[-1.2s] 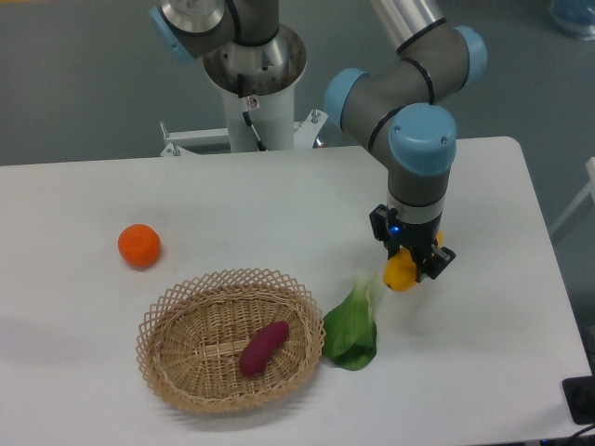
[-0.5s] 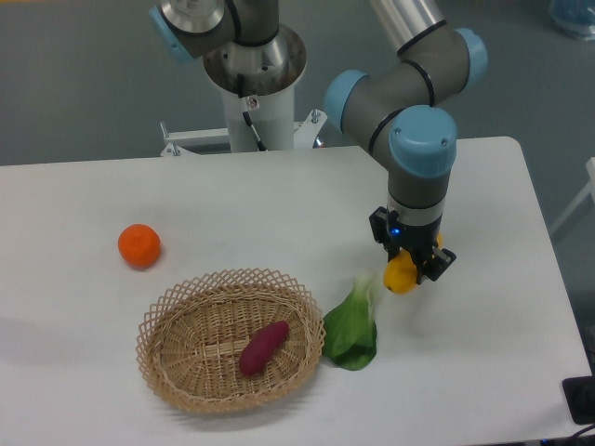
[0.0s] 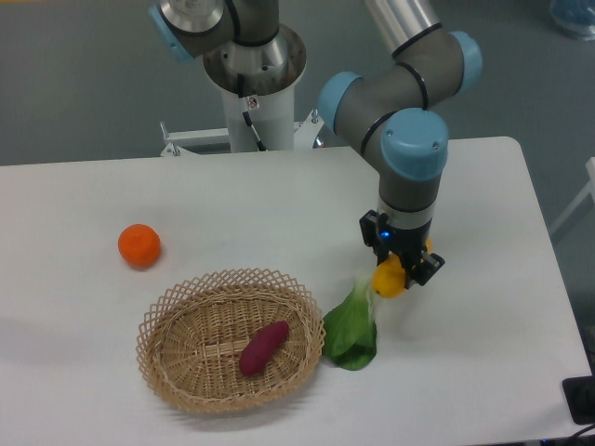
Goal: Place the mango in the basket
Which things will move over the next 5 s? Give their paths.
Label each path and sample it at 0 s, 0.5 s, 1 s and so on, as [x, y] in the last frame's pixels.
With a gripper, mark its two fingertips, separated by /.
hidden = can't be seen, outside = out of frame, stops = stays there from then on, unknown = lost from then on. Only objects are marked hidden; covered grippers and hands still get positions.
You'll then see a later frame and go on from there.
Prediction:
yellow mango: [402, 266] [349, 283] [294, 297] [246, 307] [215, 330] [196, 355] stops
gripper: [411, 282]/[386, 264] [361, 300]/[336, 282] [297, 316]/[274, 297] [247, 323]/[226, 303] [220, 337]/[200, 316] [216, 364]/[178, 335] [232, 360]/[190, 333] [314, 335]/[268, 308] [373, 314]/[327, 284] [412, 290]/[368, 258] [428, 283]/[386, 249]

